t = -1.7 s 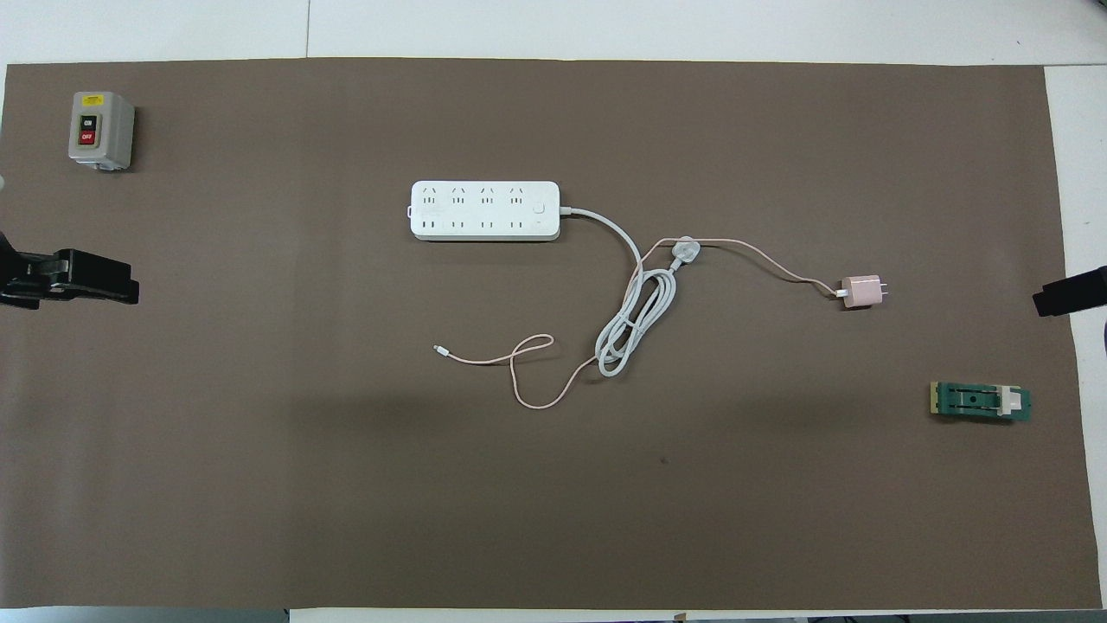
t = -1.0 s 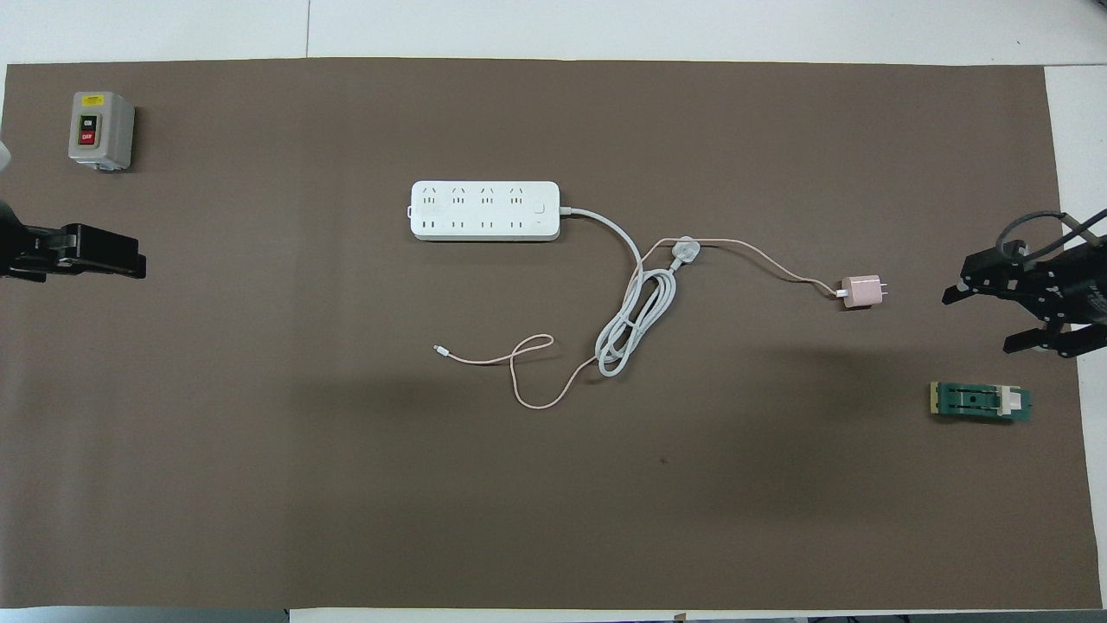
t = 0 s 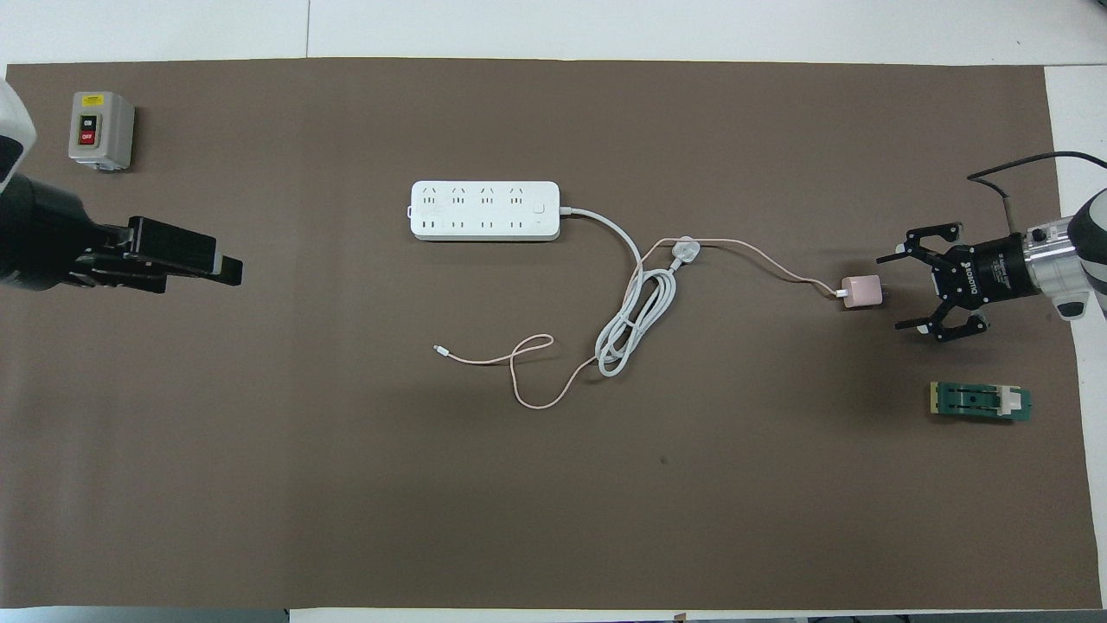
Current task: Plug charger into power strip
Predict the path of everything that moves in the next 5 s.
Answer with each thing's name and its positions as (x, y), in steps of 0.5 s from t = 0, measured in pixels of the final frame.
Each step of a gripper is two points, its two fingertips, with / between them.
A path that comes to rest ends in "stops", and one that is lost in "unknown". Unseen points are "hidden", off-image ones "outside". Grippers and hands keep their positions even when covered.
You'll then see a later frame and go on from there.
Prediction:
pink charger with cable: (861, 291) (861, 291) (861, 291) (861, 290) (856, 283) (826, 263) (753, 256) (642, 252) (574, 257) (521, 278) (503, 286)
robot's left gripper: (230, 273)/(158, 282) (323, 208)/(287, 238) (338, 157)/(342, 194) (365, 207)/(384, 235) (379, 236)/(397, 260) (389, 289)/(408, 305) (409, 312)/(422, 325) (413, 257)/(432, 279) (440, 253)/(456, 276) (457, 249)/(470, 272) (464, 247)/(476, 271)
robot's right gripper: (897, 321)/(879, 262) (884, 320)/(866, 262) (872, 314)/(856, 257) (862, 304)/(853, 270) (857, 299)/(848, 269) (833, 279)/(822, 245) (757, 278)/(745, 241) (647, 270)/(638, 229) (555, 286)/(548, 245) (517, 303)/(511, 262) (511, 308)/(505, 266)

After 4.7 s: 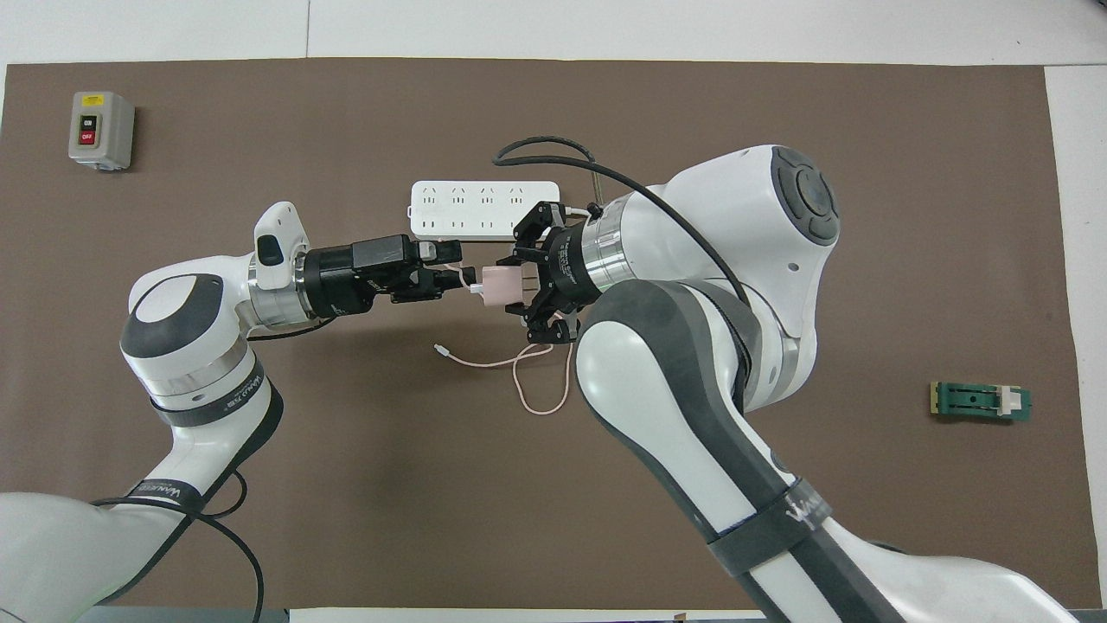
robot's left gripper: (457, 247)/(471, 271) (465, 248)/(477, 270) (469, 253)/(480, 269) (487, 260)/(498, 271) (488, 264)/(499, 271) (483, 261)/(495, 269) (484, 261)/(495, 270) (486, 265)/(497, 274) (491, 271)/(501, 279) (491, 272)/(502, 280) (500, 273)/(508, 279)

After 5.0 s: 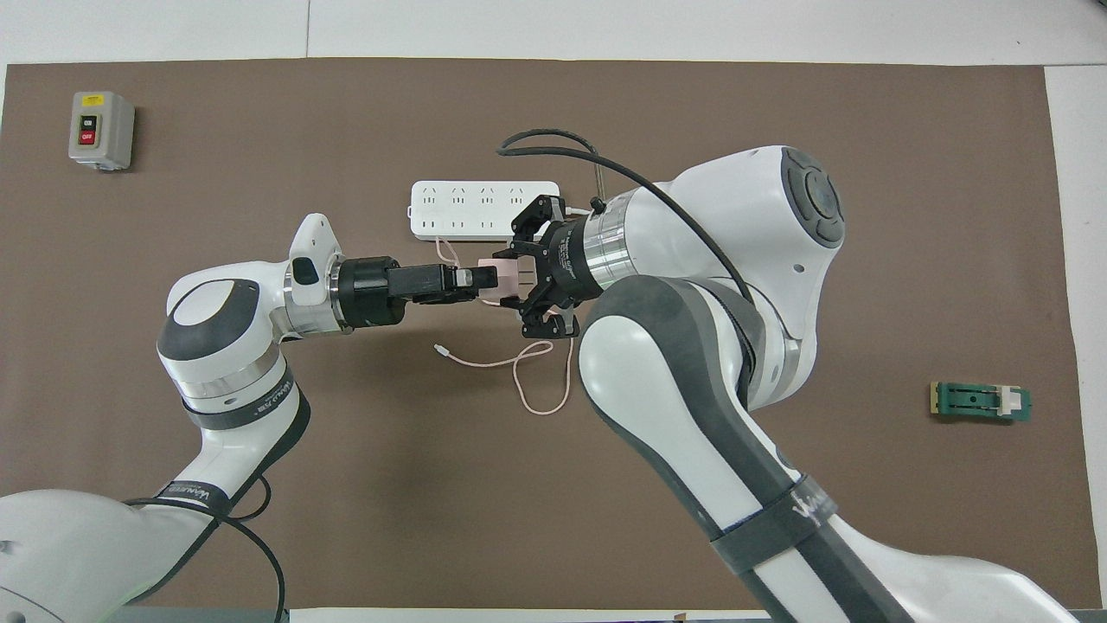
pink charger with cable: (498, 279) (498, 279) (495, 277) (470, 263) (424, 230) (316, 217) (210, 246) (180, 249) (188, 249) (271, 228) (353, 218)
robot's left gripper: (500, 273)/(507, 279) (507, 275)/(510, 278) (507, 277)/(510, 280) (477, 261)/(479, 266) (443, 221)/(438, 230) (328, 214)/(314, 225) (228, 245)/(208, 254) (195, 241)/(172, 254) (195, 251)/(169, 267) (283, 210)/(269, 235) (362, 208)/(360, 232)
robot's right gripper: (505, 301)/(501, 259) (505, 301)/(501, 259) (515, 315)/(507, 236) (550, 280)/(548, 200) (660, 242)/(657, 161) (745, 251)/(717, 176) (834, 260)/(777, 207) (960, 244)/(882, 230) (1054, 264)/(960, 267) (1088, 291)/(989, 294) (1087, 293)/(989, 295)

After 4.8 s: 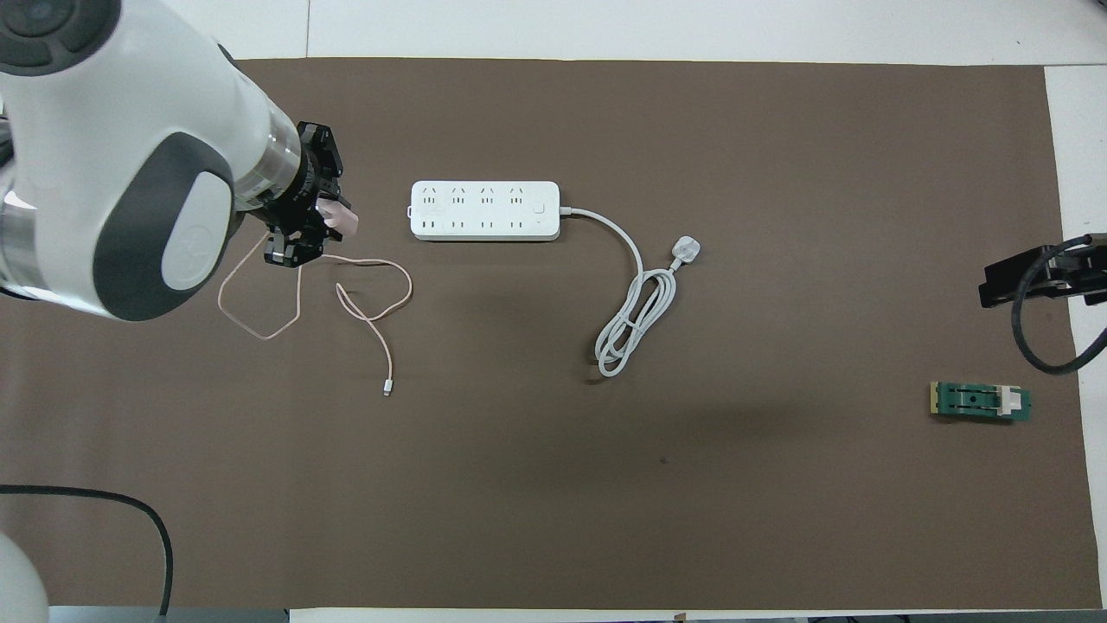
pink charger with cable: (334, 218) (379, 218) (410, 217) (427, 215) stops
robot's left gripper: (338, 207)/(332, 233) (382, 209)/(381, 232) (428, 207)/(429, 228) (428, 204)/(429, 224) (424, 201)/(425, 221) (416, 194)/(416, 214) (418, 194)/(419, 214) (420, 190)/(420, 210) (421, 189)/(422, 209) (422, 197)/(422, 217) (422, 198)/(422, 218)

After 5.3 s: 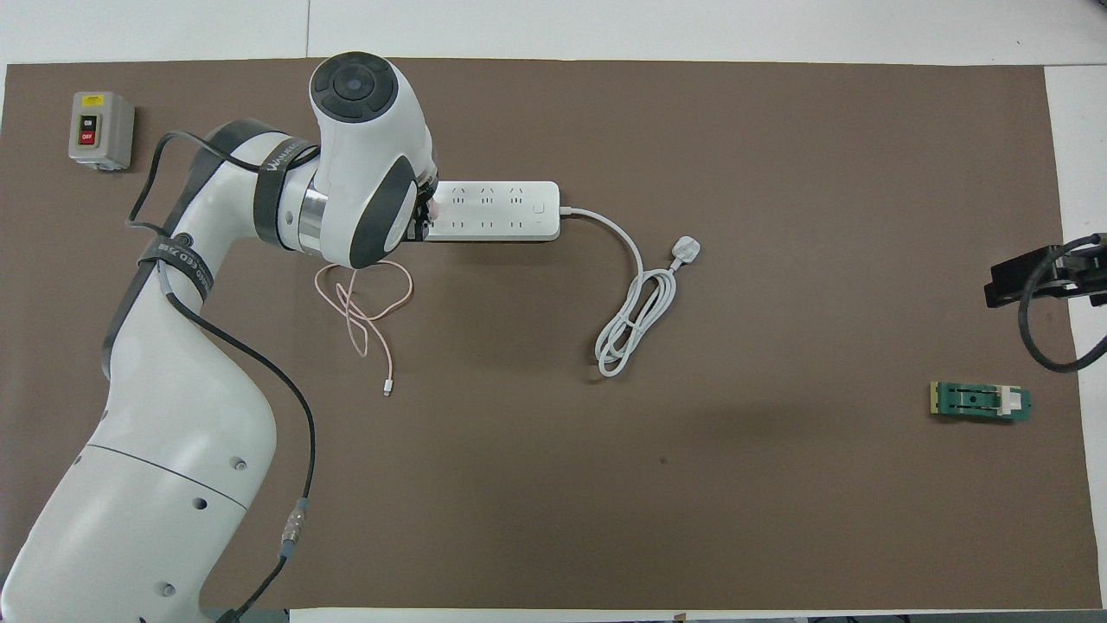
robot's left gripper: (423, 199)/(423, 218) (425, 202)/(425, 222) (427, 211)/(427, 230) (427, 211)/(427, 231) (428, 212)/(428, 231) (428, 209)/(427, 234) (401, 162)/(396, 231) (383, 156)/(339, 217) (271, 173)/(195, 210) (42, 245)/outside (1, 270)/outside

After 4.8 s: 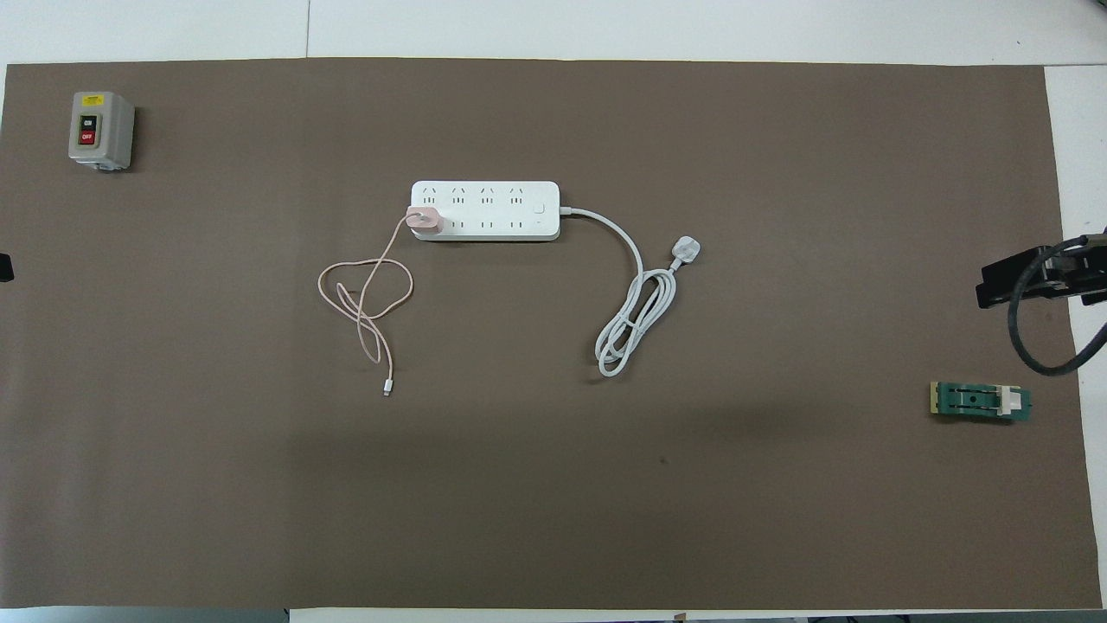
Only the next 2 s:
robot's left gripper: outside (34, 274)/outside (118, 304)/(17, 321) (123, 291)/(22, 300) (129, 276)/(30, 284)

